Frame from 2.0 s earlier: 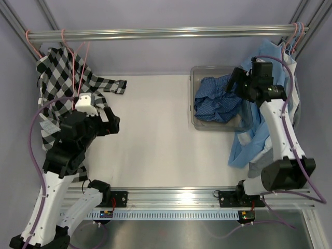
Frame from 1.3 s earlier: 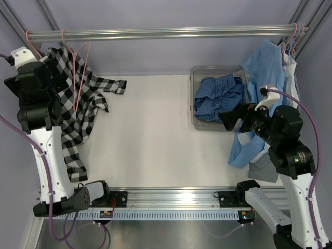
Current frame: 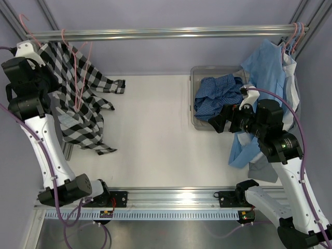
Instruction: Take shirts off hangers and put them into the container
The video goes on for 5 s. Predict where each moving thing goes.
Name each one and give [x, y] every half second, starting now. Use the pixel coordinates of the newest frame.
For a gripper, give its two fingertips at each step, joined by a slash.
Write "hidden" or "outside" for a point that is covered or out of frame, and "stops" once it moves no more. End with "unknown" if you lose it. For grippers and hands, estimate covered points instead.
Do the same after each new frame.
black and white checkered shirt: [77, 94] [91, 118] [105, 130] [128, 124] [154, 125] [155, 133] [155, 134] [154, 137] [156, 141] [155, 140] [153, 139]
pink wire hanger: [45, 54] [70, 90] [98, 107] [130, 96] [162, 97] [165, 106] [165, 108] [168, 113] [170, 117] [170, 116] [171, 108]
robot's left gripper: [55, 77]/[56, 77] [78, 109]/[79, 109] [100, 130]/[100, 130] [124, 122]/[124, 122] [149, 117]/[149, 117] [151, 124]/[152, 124] [150, 126]/[150, 126] [145, 121]/[155, 129] [150, 113]/[159, 119] [156, 114]/[156, 114] [139, 125]/[139, 125]
robot's right gripper: [209, 120]/[226, 116] [208, 122]/[224, 118] [203, 128]/[217, 122] [201, 119]/[215, 112] [187, 101]/[201, 92] [158, 100]/[171, 91] [153, 93]/[159, 89] [157, 101]/[157, 101] [159, 103]/[159, 103] [160, 105]/[160, 105] [165, 101]/[165, 101]

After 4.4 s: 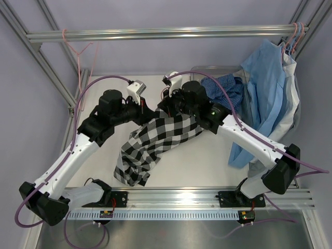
black and white checkered shirt: [156, 141] [153, 139] [153, 132] [153, 130] [151, 136] [151, 137] [151, 137] [153, 140] [155, 142] stops
pink wire hanger: [170, 117] [171, 110] [172, 103] [171, 105] [169, 112] [169, 114] [170, 113] [165, 124] [159, 133] [149, 129] [138, 121]
robot's left gripper: [156, 114]/[156, 114] [141, 122]/[141, 122] [130, 134]/[130, 134] [120, 127]/[132, 128] [126, 123]/[138, 123] [130, 124]/[130, 124] [123, 129]/[123, 129] [112, 127]/[131, 128] [122, 117]/[140, 122] [135, 131]/[142, 137] [131, 138]/[131, 138]
robot's right gripper: [160, 105]/[160, 105] [164, 103]/[164, 103] [168, 82]/[168, 82] [168, 95]/[168, 95] [166, 97]/[166, 97] [166, 98]/[166, 98] [179, 96]/[179, 96] [174, 103]/[174, 103] [160, 118]/[160, 118] [155, 101]/[155, 101] [151, 108]/[158, 100]

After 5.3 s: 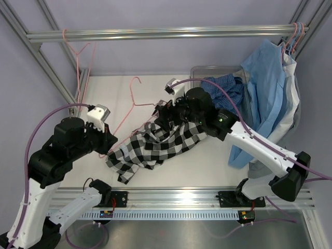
black and white checkered shirt: [157, 141] [157, 141] [157, 141] [157, 141] [157, 141] [157, 141] [157, 141] [163, 134] [180, 117] [191, 114] [203, 111]
pink wire hanger: [131, 116] [106, 82] [91, 63] [91, 65] [91, 66] [90, 65] [85, 66] [88, 66] stops
robot's left gripper: [117, 138]/[117, 138] [100, 110]/[100, 110] [87, 87]/[87, 87] [92, 91]/[92, 91] [75, 100]/[97, 95] [90, 122]/[110, 120] [102, 127]/[120, 127] [112, 127]/[128, 128] [115, 129]/[132, 131] [117, 132]/[133, 133] [116, 135]/[132, 136]
robot's right gripper: [155, 121]/[169, 108] [167, 123]/[181, 111] [179, 133]/[193, 122] [182, 138]/[196, 127] [174, 143]/[188, 133] [147, 141]/[161, 132] [147, 148]/[158, 141] [164, 141]/[164, 141] [231, 85]/[231, 85] [231, 115]/[231, 115] [226, 102]/[241, 106]

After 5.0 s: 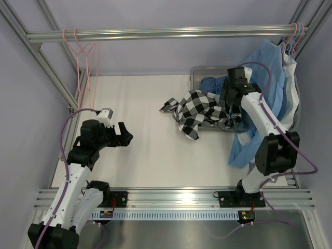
black and white checkered shirt: [203, 110] [203, 110] [203, 110] [211, 111] [215, 112] [214, 112] [214, 112] [214, 112] [214, 111] [215, 108] [217, 108]
robot's right gripper: [225, 99]/[241, 103] [184, 106]/[202, 102] [189, 112]/[195, 110] [220, 98]/[220, 98] [230, 113]/[230, 113] [222, 106]/[236, 107] [188, 92]/[202, 85] [177, 109]/[186, 99] [180, 109]/[181, 108] [193, 88]/[193, 88] [228, 99]/[228, 99]

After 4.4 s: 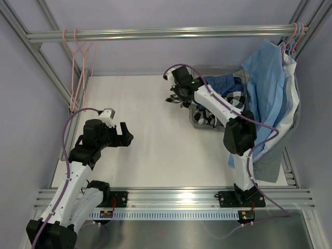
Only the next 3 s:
robot's left gripper: [116, 136]/[133, 136] [117, 136]/[133, 136] [117, 136]/[134, 137] [118, 137]/[134, 137] [117, 137]/[134, 137] [117, 138]/[133, 138] [99, 119]/[119, 119]
robot's right gripper: [186, 96]/[186, 96] [229, 90]/[229, 90] [219, 104]/[228, 103] [223, 102]/[233, 104] [210, 121]/[216, 123] [211, 109]/[222, 112] [248, 84]/[271, 88]

